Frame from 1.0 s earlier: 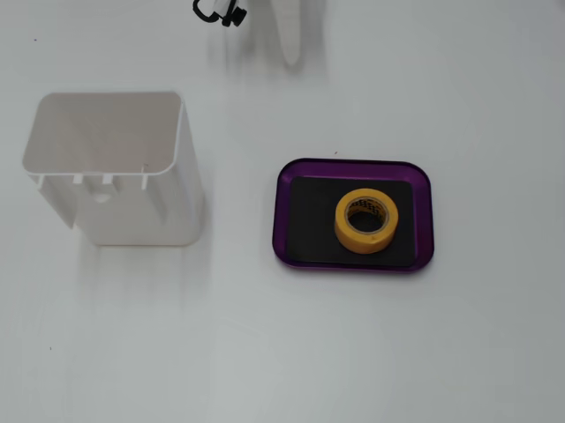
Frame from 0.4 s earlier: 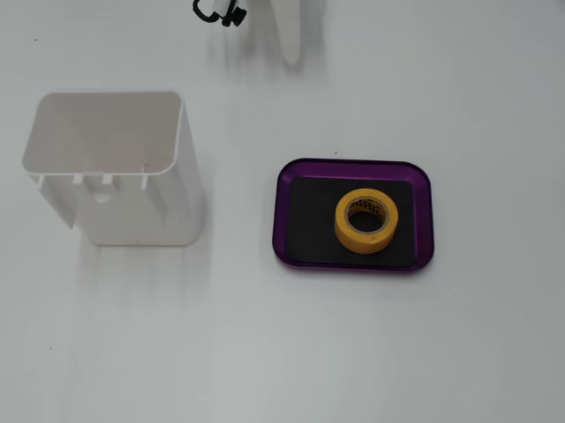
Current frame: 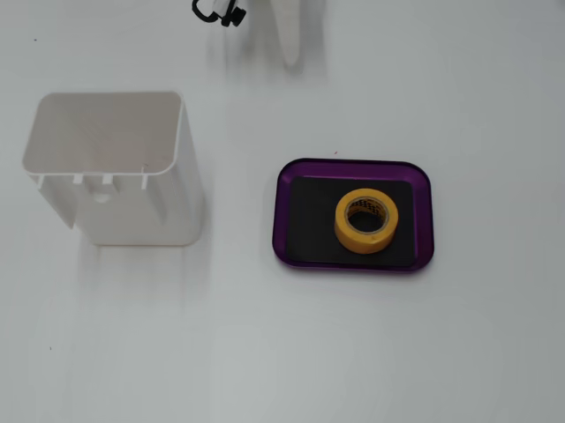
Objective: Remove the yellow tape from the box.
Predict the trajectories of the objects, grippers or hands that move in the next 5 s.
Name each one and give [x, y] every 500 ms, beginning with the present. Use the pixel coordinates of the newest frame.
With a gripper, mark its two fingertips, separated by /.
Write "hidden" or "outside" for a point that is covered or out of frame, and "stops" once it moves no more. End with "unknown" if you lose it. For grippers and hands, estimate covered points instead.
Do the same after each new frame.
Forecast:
yellow tape roll: [366, 220] [366, 220] [366, 220] [366, 220] [366, 220] [366, 220] [362, 214] [367, 169] [352, 89] [308, 57] [304, 83]
white robot gripper: [291, 63]/[293, 62] [287, 51]/[289, 51] [370, 93]/[366, 94] [370, 131]/[365, 125] [370, 168]/[364, 157] [373, 194]/[366, 176] [357, 204]/[356, 183] [361, 161]/[360, 149] [346, 81]/[345, 75] [305, 49]/[306, 44] [303, 80]/[303, 67]

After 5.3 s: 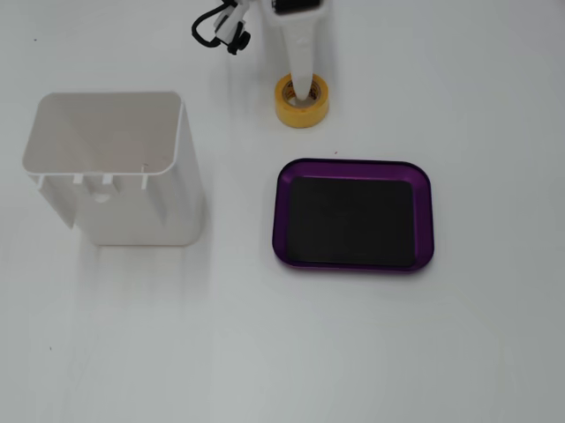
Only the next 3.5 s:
white robot gripper: [302, 98]/[301, 81] [283, 88]/[285, 71] [265, 78]/[268, 61] [266, 71]/[269, 62] [266, 66]/[268, 63] stops

